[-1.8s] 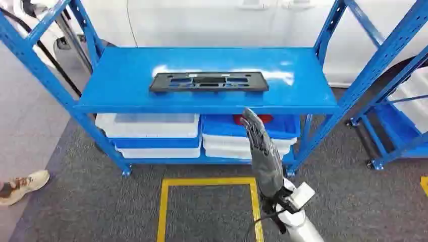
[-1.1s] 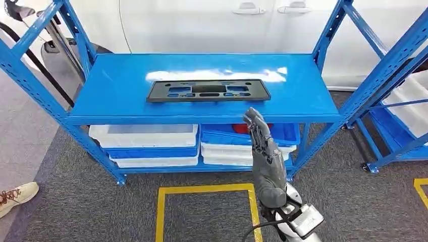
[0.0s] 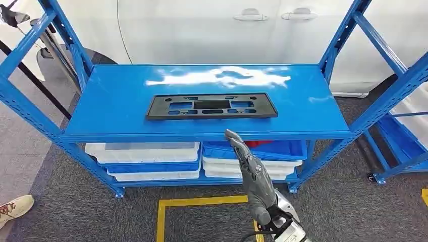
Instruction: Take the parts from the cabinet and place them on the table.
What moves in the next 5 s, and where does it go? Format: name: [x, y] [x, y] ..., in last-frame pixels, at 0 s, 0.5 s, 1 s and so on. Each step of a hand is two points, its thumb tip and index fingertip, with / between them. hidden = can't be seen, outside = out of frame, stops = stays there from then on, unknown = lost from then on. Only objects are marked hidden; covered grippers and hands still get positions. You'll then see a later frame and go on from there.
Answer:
black license plate holder: [212, 106] [209, 118] [205, 131] [203, 141] [207, 144] [209, 148] [214, 150] [207, 153] [214, 154] [237, 134] [256, 120]
right robot hand: [243, 168]/[227, 136] [236, 182]/[216, 139] [228, 196]/[205, 143] [217, 206]/[191, 148] [186, 200]/[164, 160] [168, 193]/[145, 164] [169, 180]/[143, 158] [168, 174]/[146, 154] [167, 174]/[146, 154] [220, 149]/[211, 135] [261, 131]/[260, 121]

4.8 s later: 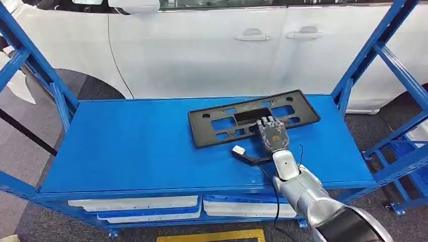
black license plate holder: [253, 118] [262, 121] [267, 123] [255, 122] [250, 98] [278, 75] [294, 97] [294, 123] [294, 149] [294, 165] [291, 137]
right robot hand: [259, 130]/[259, 120] [264, 132]/[263, 122] [267, 133]/[266, 123] [261, 131]/[258, 120] [252, 117]/[252, 109] [258, 106]/[261, 99] [268, 114]/[261, 98] [260, 130]/[249, 115] [253, 147]/[238, 132] [247, 156]/[229, 142] [249, 136]/[229, 124]

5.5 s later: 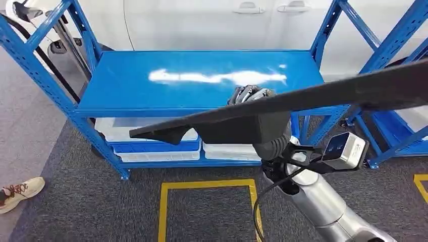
black license plate holder: [288, 109] [298, 122] [294, 191] [268, 207] [264, 206] [268, 204] [250, 193] [225, 168] [252, 138] [284, 158] [292, 172]
right robot hand: [251, 116]/[230, 106] [254, 124]/[237, 110] [249, 166]/[235, 150] [249, 187]/[235, 174] [246, 187]/[232, 174] [242, 184]/[229, 171] [227, 178]/[212, 166] [212, 162]/[196, 152] [225, 141]/[209, 130] [236, 150]/[221, 140] [242, 159]/[227, 149]

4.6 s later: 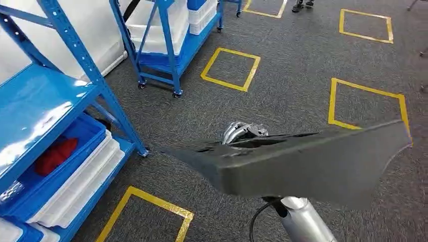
black license plate holder: [291, 164] [292, 174] [294, 185] [302, 188] [307, 190] [310, 190] [313, 161] [311, 161] [307, 185] [306, 177] [303, 169]
right robot hand: [238, 153]/[223, 143] [243, 161]/[228, 151] [247, 169]/[233, 158] [250, 170]/[236, 159] [253, 172]/[239, 160] [254, 171]/[240, 159] [264, 158]/[249, 146] [263, 161]/[248, 150] [253, 175]/[239, 165] [250, 167]/[236, 156] [247, 159]/[233, 148]

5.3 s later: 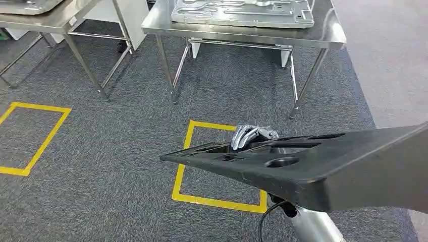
black license plate holder: [301, 166] [302, 166] [302, 172] [304, 182] [304, 185] [300, 188] [294, 191] [296, 191] [295, 192] stops
right robot hand: [246, 158]/[232, 147] [245, 159]/[231, 148] [244, 158]/[230, 146] [243, 161]/[229, 149] [242, 161]/[228, 149] [242, 161]/[228, 149] [242, 161]/[227, 149] [242, 165]/[228, 152] [244, 166]/[230, 154] [246, 168]/[233, 155] [251, 173]/[238, 159]

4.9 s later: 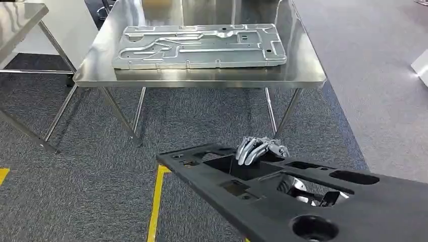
black license plate holder: [296, 195] [294, 194] [294, 196] [294, 198] [294, 196] [303, 166] [311, 139] [311, 144] [310, 156] [306, 172] [302, 189]
right robot hand: [250, 173]/[237, 160] [254, 170]/[241, 156] [259, 175]/[246, 160] [263, 180]/[250, 165] [269, 181]/[257, 164] [285, 156]/[272, 140] [297, 132]/[282, 117] [294, 135]/[279, 119] [288, 143]/[274, 127] [281, 159]/[268, 143] [274, 174]/[261, 158]

